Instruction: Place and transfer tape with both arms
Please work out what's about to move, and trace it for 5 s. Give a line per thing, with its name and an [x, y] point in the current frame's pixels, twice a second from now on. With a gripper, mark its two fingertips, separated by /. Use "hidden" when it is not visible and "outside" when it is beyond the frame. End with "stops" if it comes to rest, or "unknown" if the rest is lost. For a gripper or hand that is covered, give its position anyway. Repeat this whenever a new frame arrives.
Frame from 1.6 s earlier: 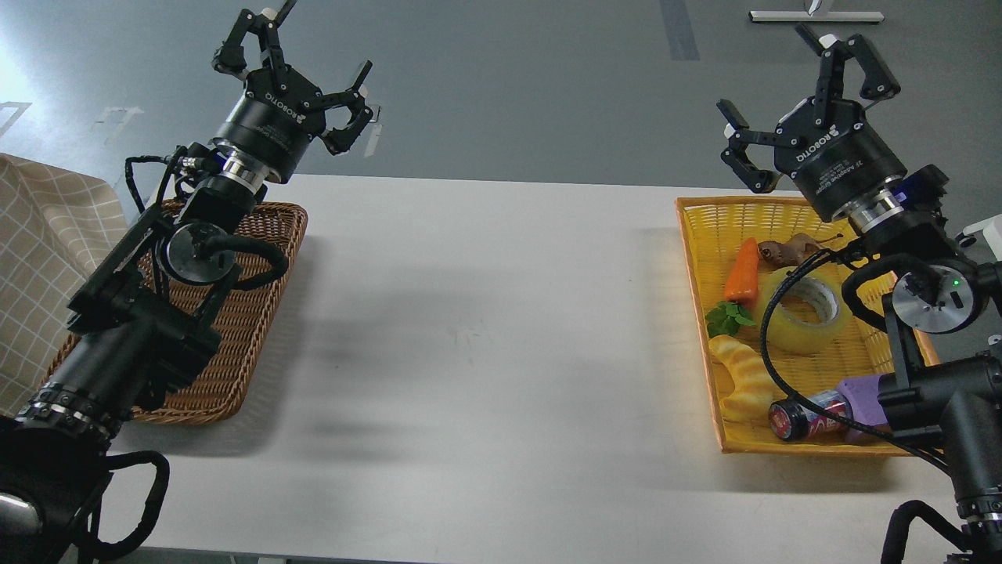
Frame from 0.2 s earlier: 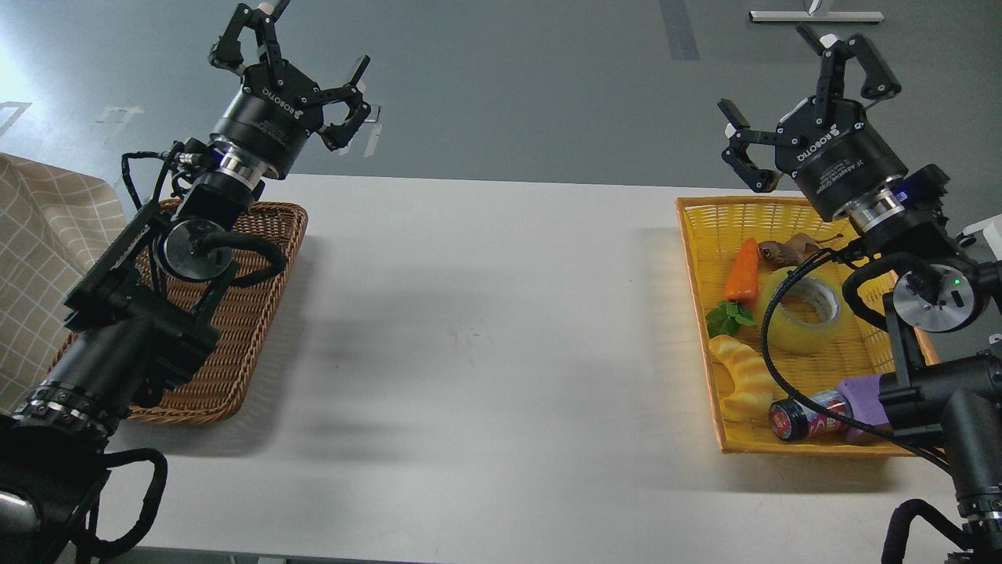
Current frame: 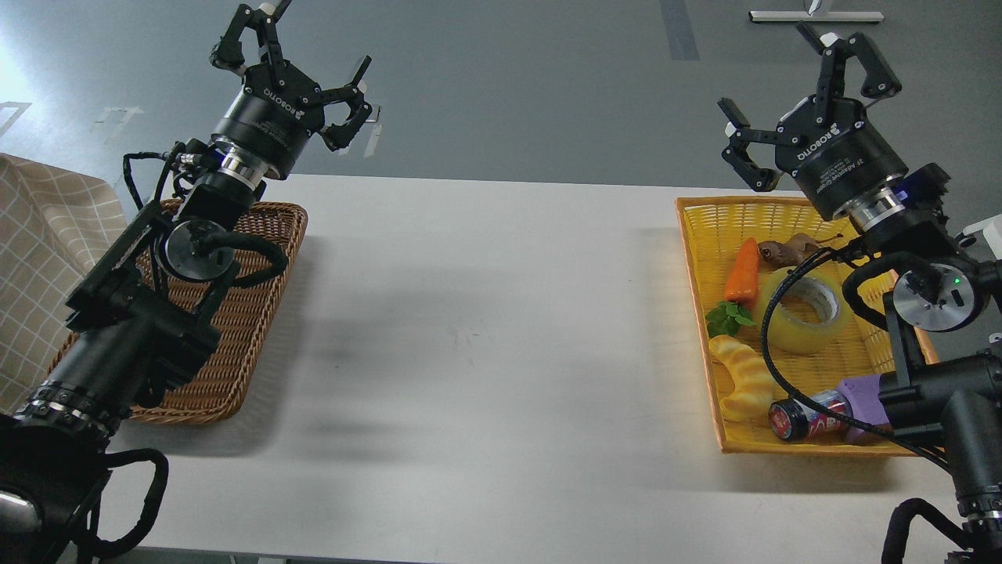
robot's right gripper: [803, 23]/[729, 93] [802, 21]/[727, 92] [801, 24]/[727, 94] [772, 72]/[737, 146] [755, 162]/[781, 212] [818, 191]/[865, 229] [827, 240]/[894, 250] [813, 278]/[879, 286] [798, 297]/[861, 304] [810, 309]/[844, 313] [826, 308]/[826, 308]

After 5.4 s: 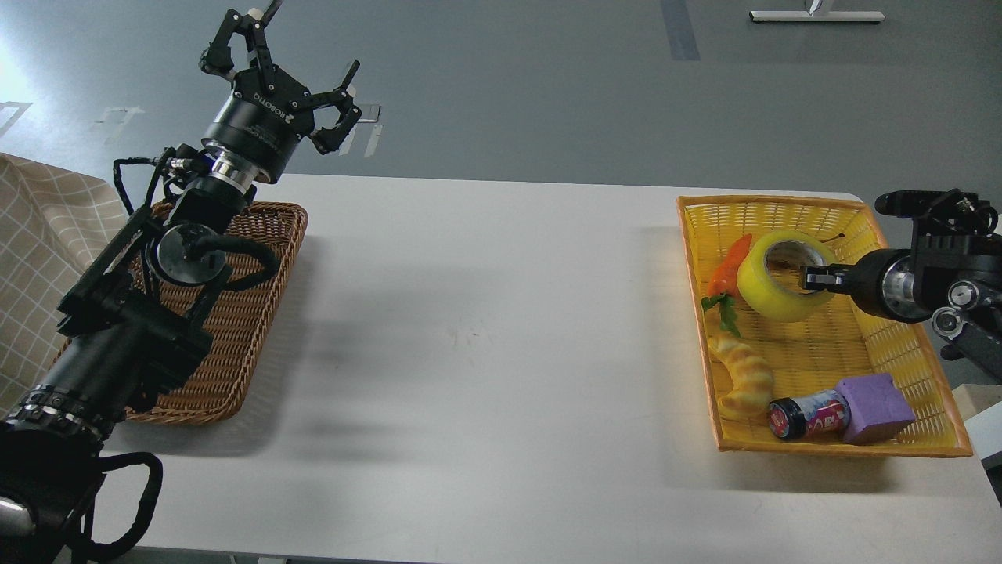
yellow tape roll: [784, 276] [753, 212] [589, 201] [508, 269] [513, 305] [521, 319] [528, 329] stops
robot's right gripper: [817, 275]/[817, 275] [781, 206]/[781, 206] [631, 189]/[631, 189] [532, 263]/[532, 263] [538, 298]/[538, 298] [540, 310]/[554, 305] [527, 316]/[567, 301] [555, 226]/[613, 222] [676, 29]/[711, 80] outside outside/[780, 58]

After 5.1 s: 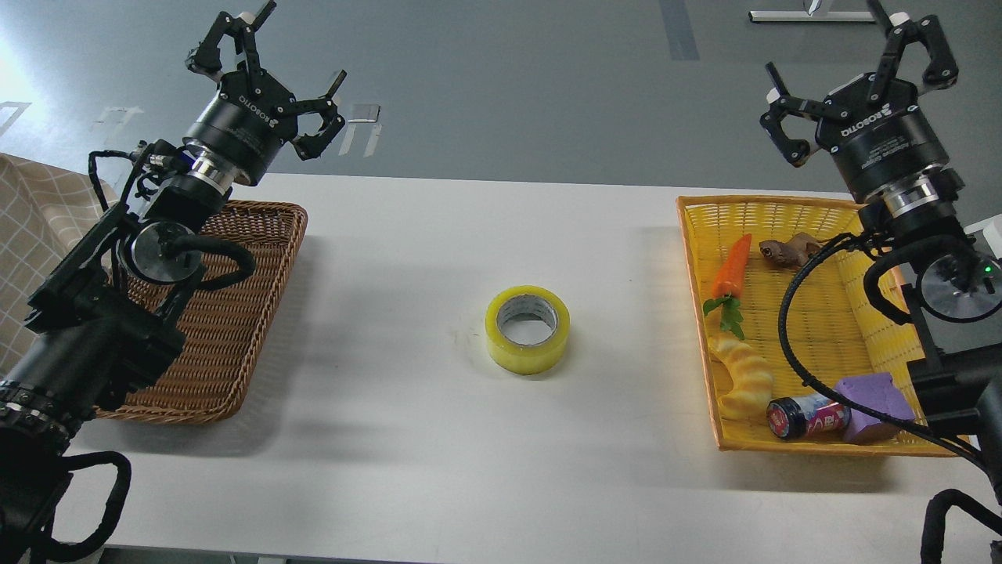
yellow tape roll: [528, 329] [528, 329] [528, 329] [528, 329] [528, 329] [528, 329] [528, 329] [528, 329] [528, 333] [523, 307] [472, 216]
robot's left gripper: [266, 6]/[332, 68] [322, 20]/[361, 89] [471, 65]/[445, 101] [527, 210]/[478, 184] [556, 272]/[508, 235] [545, 292]/[497, 259] [537, 315]/[492, 281] [522, 309]/[486, 284] [507, 316]/[497, 309] [517, 317]/[517, 317] [464, 179]/[464, 179]
robot's right gripper: [859, 13]/[767, 69] [858, 71]/[771, 119] [898, 103]/[810, 149] [905, 117]/[816, 161] [902, 122]/[814, 166] [900, 130]/[813, 173] [897, 139]/[811, 181] stops

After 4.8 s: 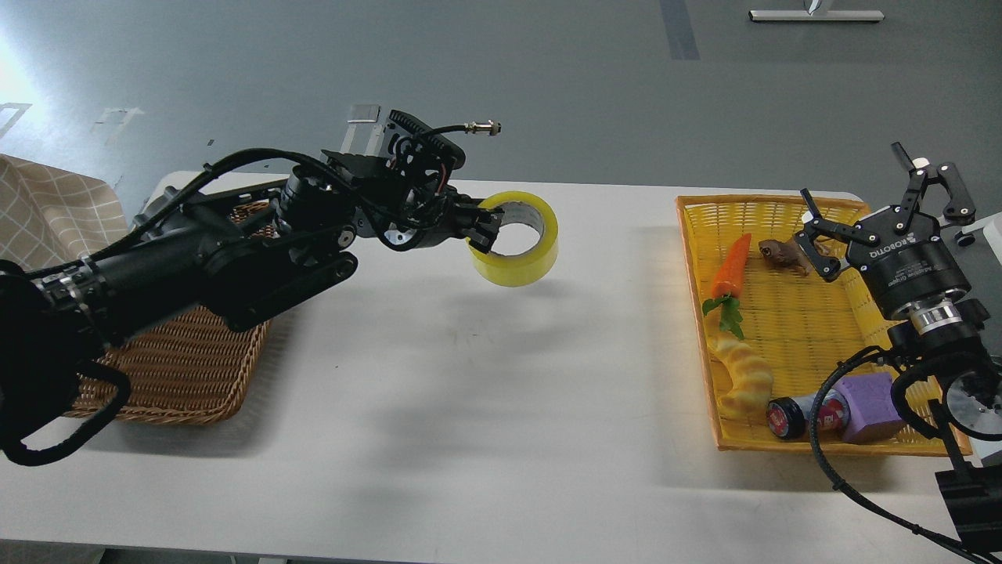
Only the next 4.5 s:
yellow tape roll: [514, 238] [397, 174] [253, 218] [197, 269] [187, 305] [185, 316] stops
robot's left gripper: [496, 216]/[496, 216] [368, 149]/[368, 149] [217, 184]/[217, 184] [167, 250]/[167, 250] [160, 290]/[160, 290] [178, 302]/[139, 289] [194, 190]/[145, 186] outside/[250, 47] outside/[345, 22] outside/[397, 55]
robot's right gripper: [897, 146]/[812, 187] [896, 146]/[811, 187] [888, 151]/[804, 191] [883, 154]/[799, 194] [882, 161]/[799, 200] [883, 161]/[800, 200] [884, 161]/[801, 200] [889, 113]/[802, 157] [850, 13]/[765, 75] [793, 0]/[713, 62]

